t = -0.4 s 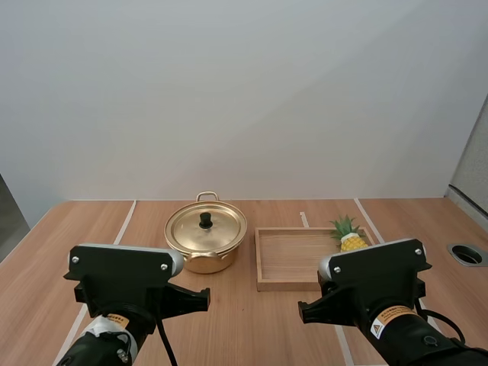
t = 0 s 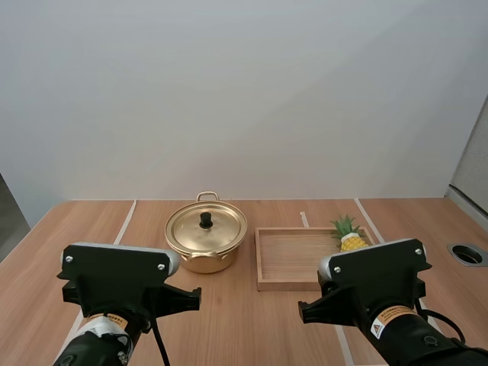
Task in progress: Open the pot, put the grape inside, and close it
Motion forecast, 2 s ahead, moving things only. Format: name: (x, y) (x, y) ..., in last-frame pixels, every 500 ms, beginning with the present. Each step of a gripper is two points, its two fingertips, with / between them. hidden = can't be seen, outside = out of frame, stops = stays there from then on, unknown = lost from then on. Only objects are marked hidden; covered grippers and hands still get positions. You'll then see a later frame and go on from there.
robot's right gripper: (322, 276)/(354, 270) (322, 276)/(354, 270) (332, 270)/(365, 265) (340, 269)/(374, 266) (341, 269)/(375, 266)

